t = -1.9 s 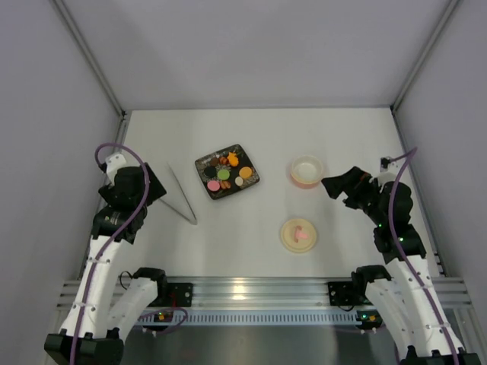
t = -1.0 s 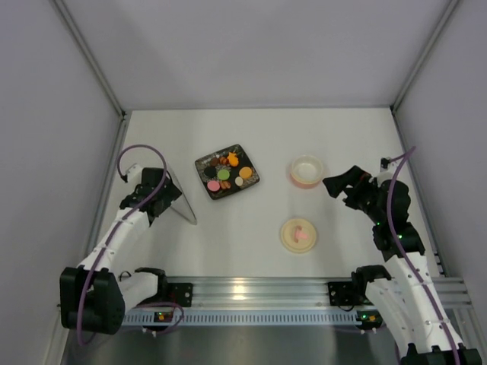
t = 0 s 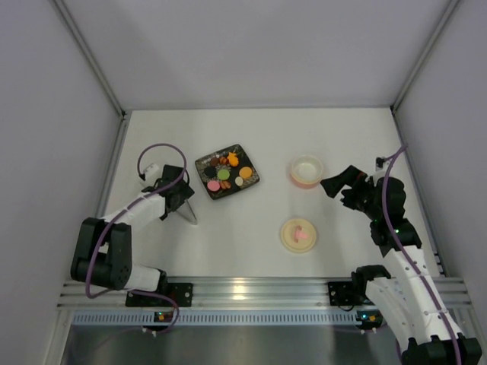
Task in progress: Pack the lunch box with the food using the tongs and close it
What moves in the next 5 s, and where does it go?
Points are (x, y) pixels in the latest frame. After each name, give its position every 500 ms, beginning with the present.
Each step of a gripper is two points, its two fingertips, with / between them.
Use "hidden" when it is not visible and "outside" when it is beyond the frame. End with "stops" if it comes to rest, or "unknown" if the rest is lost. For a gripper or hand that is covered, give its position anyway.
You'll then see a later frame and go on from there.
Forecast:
metal tongs: (175, 197) (174, 198) (174, 198) (179, 194) (179, 188) (193, 179) (211, 175) (220, 176) (226, 180) (227, 185) (227, 191)
robot's left gripper: (166, 211)/(185, 194) (169, 212)/(188, 196) (170, 212)/(186, 197) (173, 211)/(182, 204) (171, 196)/(184, 188) (179, 186)/(194, 180) (207, 183)/(218, 183) (212, 188)/(223, 188) (219, 189)/(230, 189) (219, 191)/(230, 191) (218, 197)/(231, 197)

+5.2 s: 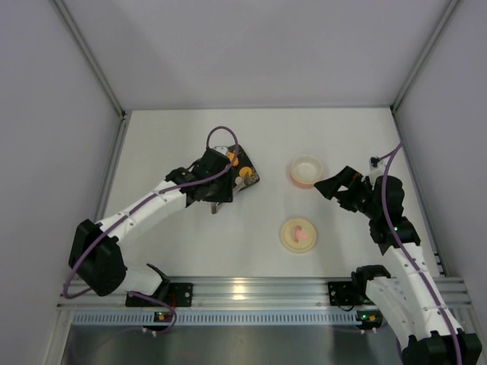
metal tongs: (228, 190) (232, 188) (233, 184) (235, 181) (241, 176) (274, 165) (291, 176) (293, 176) (286, 170) (227, 182) (218, 190)
round orange cookie: (246, 173) (245, 172) (244, 172) (244, 170) (252, 163) (289, 149) (302, 164) (304, 171) stops
robot's left gripper: (219, 197)/(232, 198) (223, 195)/(235, 195) (224, 192)/(237, 193) (228, 187)/(237, 187) (229, 182)/(239, 182) (269, 169)/(279, 171) (281, 181)/(290, 184) (281, 180)/(293, 184) (276, 175)/(289, 179) (218, 184)/(233, 185) (207, 198)/(222, 198)
robot's right gripper: (316, 183)/(334, 192) (316, 183)/(334, 192) (316, 183)/(334, 192) (316, 184)/(333, 193) (316, 184)/(333, 193) (323, 181)/(342, 190) (329, 184)/(351, 194) (329, 185)/(351, 194) (329, 185)/(351, 194) (326, 185)/(348, 194) (325, 185)/(346, 195)

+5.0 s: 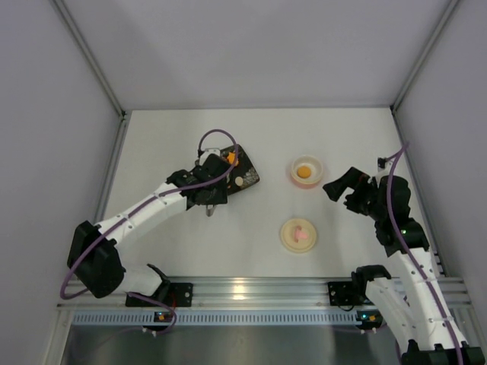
metal tongs: (218, 190) (220, 192) (221, 191) (224, 179) (257, 175) (294, 173) (300, 178) (301, 177) (292, 174) (252, 177) (210, 187)
robot's left gripper: (207, 198)/(221, 198) (210, 198)/(224, 198) (212, 197)/(224, 197) (217, 186)/(226, 186) (245, 170)/(255, 171) (284, 178)/(294, 180) (287, 185)/(297, 189) (290, 181)/(303, 185) (289, 179)/(302, 183) (235, 179)/(251, 181) (199, 194)/(214, 193)
robot's right gripper: (325, 186)/(346, 195) (325, 187)/(346, 196) (324, 189)/(345, 198) (324, 189)/(345, 198) (325, 189)/(346, 198) (332, 181)/(355, 191) (333, 183)/(356, 193) (333, 183)/(356, 193) (333, 183)/(356, 193) (330, 187)/(353, 197) (326, 189)/(347, 198)

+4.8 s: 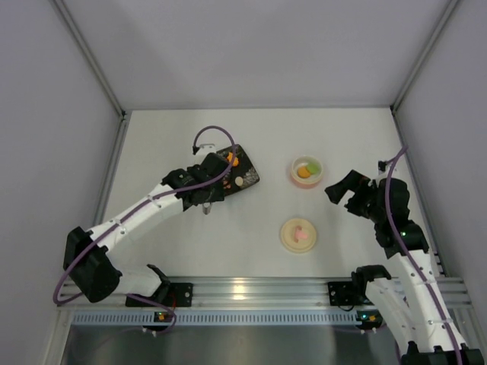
metal tongs: (210, 188) (209, 186) (209, 186) (210, 186) (219, 179) (251, 175) (284, 174) (290, 176) (293, 178) (291, 176) (247, 189)
robot's left gripper: (201, 194)/(217, 193) (198, 192)/(213, 191) (201, 193)/(215, 192) (204, 190)/(215, 190) (209, 186)/(219, 185) (248, 177)/(259, 179) (278, 180)/(288, 183) (283, 179)/(293, 181) (283, 181)/(295, 185) (283, 181)/(295, 184) (240, 185)/(254, 187)

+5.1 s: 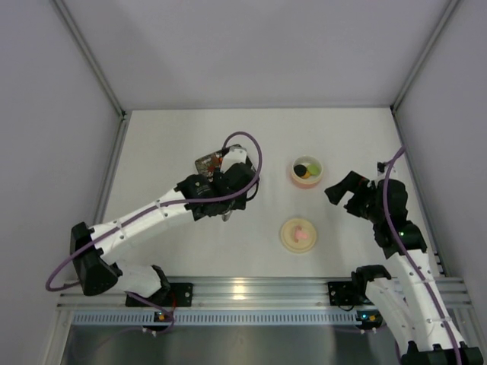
metal tongs: (231, 194) (210, 202) stops
robot's left gripper: (226, 195)/(240, 197) (202, 208)/(217, 209) stops

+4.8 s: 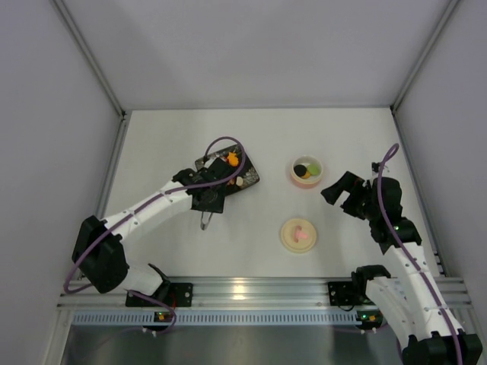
metal tongs: (212, 202) (211, 202) (211, 200) (213, 185) (260, 177) (289, 183) (297, 187) (299, 188) (299, 186) (299, 185) (299, 182)
robot's left gripper: (201, 207)/(215, 209) (201, 207)/(214, 209) (203, 207)/(213, 208) (206, 189)/(216, 190) (252, 178)/(262, 180) (281, 185)/(290, 188) (285, 190)/(294, 194) (286, 191)/(298, 196) (285, 190)/(298, 195) (284, 187)/(296, 192) (285, 183)/(298, 189)
robot's right gripper: (323, 191)/(344, 201) (323, 192)/(344, 202) (323, 192)/(344, 202) (323, 192)/(344, 202) (330, 184)/(353, 194) (336, 185)/(360, 196) (336, 185)/(360, 196) (335, 187)/(359, 198) stops

